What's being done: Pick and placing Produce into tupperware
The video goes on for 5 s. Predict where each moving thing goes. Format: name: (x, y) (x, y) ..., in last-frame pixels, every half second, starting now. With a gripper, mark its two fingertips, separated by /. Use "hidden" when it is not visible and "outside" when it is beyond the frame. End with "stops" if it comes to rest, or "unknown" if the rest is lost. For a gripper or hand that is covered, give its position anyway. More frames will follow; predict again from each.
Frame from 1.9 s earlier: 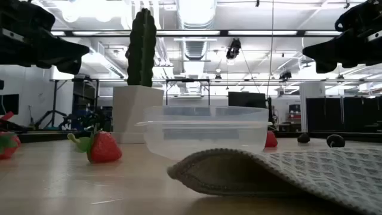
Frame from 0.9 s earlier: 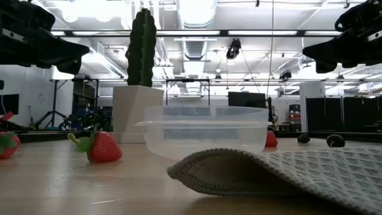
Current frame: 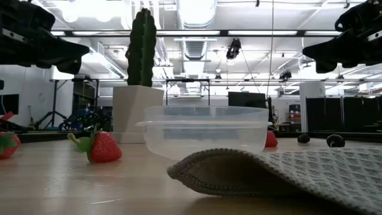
robot's left gripper: (86, 58)/(86, 58) (86, 58)/(86, 58) (87, 51)/(87, 51) (87, 45)/(87, 45) (87, 48)/(87, 48) (90, 51)/(90, 51) (100, 42)/(98, 40) (116, 33)/(114, 30) (119, 28)/(118, 25) stops
robot's right gripper: (303, 52)/(303, 53) (303, 52)/(303, 53) (303, 52)/(303, 53) (303, 45)/(302, 45) (302, 43)/(302, 43) (292, 67)/(292, 67) (291, 32)/(287, 38) (270, 36)/(271, 36) (254, 72)/(255, 70) (246, 98)/(247, 97) (244, 118)/(244, 117)

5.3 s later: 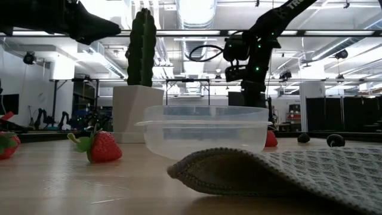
yellow fruit chunk: (250, 136) (250, 136) (250, 136) (250, 136) (250, 136) (250, 136) (250, 136) (250, 136) (250, 136) (250, 136) (249, 122)
robot's right gripper: (246, 115)/(246, 113) (249, 118)/(249, 117) (249, 122)/(250, 119) (247, 123)/(248, 121) (246, 128)/(248, 125) (247, 141)/(249, 138) (244, 137)/(246, 135) (246, 138)/(247, 136) (248, 138)/(249, 136) (250, 138)/(251, 137) (248, 124)/(249, 125)

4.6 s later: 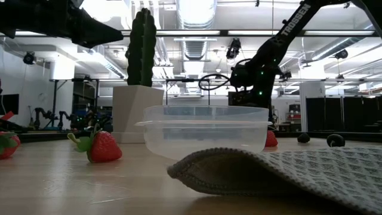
yellow fruit chunk: (250, 136) (248, 118) (240, 71) (225, 63) (211, 88) (210, 109) (215, 126) (215, 133) stops
robot's right gripper: (251, 137)/(252, 136) (244, 116)/(246, 117) (235, 61)/(235, 67) (221, 68)/(219, 74) (203, 88)/(201, 94) (208, 113)/(205, 116) (210, 124)/(206, 125) (208, 118)/(204, 120) (236, 78)/(233, 75) (282, 60)/(280, 59) (291, 84)/(292, 82)

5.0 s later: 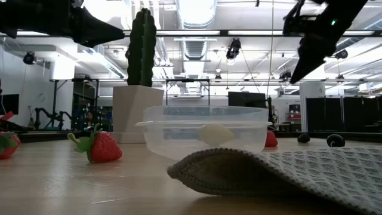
robot's right gripper: (291, 84)/(292, 82) (297, 116)/(295, 109) (291, 92)/(291, 91) (311, 57)/(309, 64) (312, 81)/(310, 83) (310, 110)/(312, 108) (302, 128)/(305, 125) (302, 136)/(304, 132) (305, 143)/(306, 139) (304, 143)/(305, 140) (301, 142)/(302, 140)

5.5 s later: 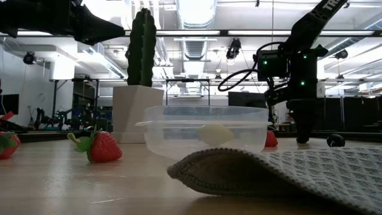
blackberry: (303, 139) (303, 139) (299, 132) (277, 100) (242, 81) (231, 100) (230, 124) (237, 139) stops
robot's left gripper: (123, 33)/(121, 31) (123, 33)/(121, 31) (123, 33)/(121, 31) (123, 33)/(121, 31) (123, 33)/(121, 31) (123, 33)/(121, 31) (123, 33)/(121, 31) (123, 33)/(121, 31) (123, 33)/(121, 31) (124, 37)/(123, 35) (126, 40)/(124, 39)
robot's right gripper: (301, 142)/(302, 141) (302, 142)/(302, 141) (300, 139)/(300, 138) (275, 100)/(275, 102) (237, 74)/(237, 77) (223, 100)/(222, 102) (228, 126)/(226, 126) (230, 125)/(227, 127) (218, 69)/(217, 70) (254, 89)/(250, 89) (262, 116)/(258, 114)

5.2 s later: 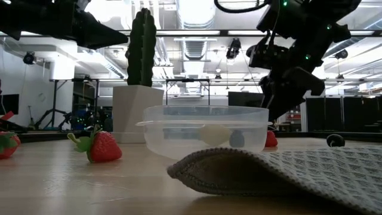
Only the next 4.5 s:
red strawberry: (267, 139) (267, 139) (267, 139) (269, 138) (271, 138) (269, 132) (247, 102) (238, 109) (229, 115) (220, 122)
robot's right gripper: (262, 124)/(258, 121) (262, 134)/(258, 130) (262, 132)/(258, 129) (261, 131)/(259, 130) (260, 131)/(260, 130) (255, 124)/(255, 124) (237, 93)/(237, 93) (206, 72)/(206, 72) (201, 101)/(201, 101) (206, 108)/(206, 108)

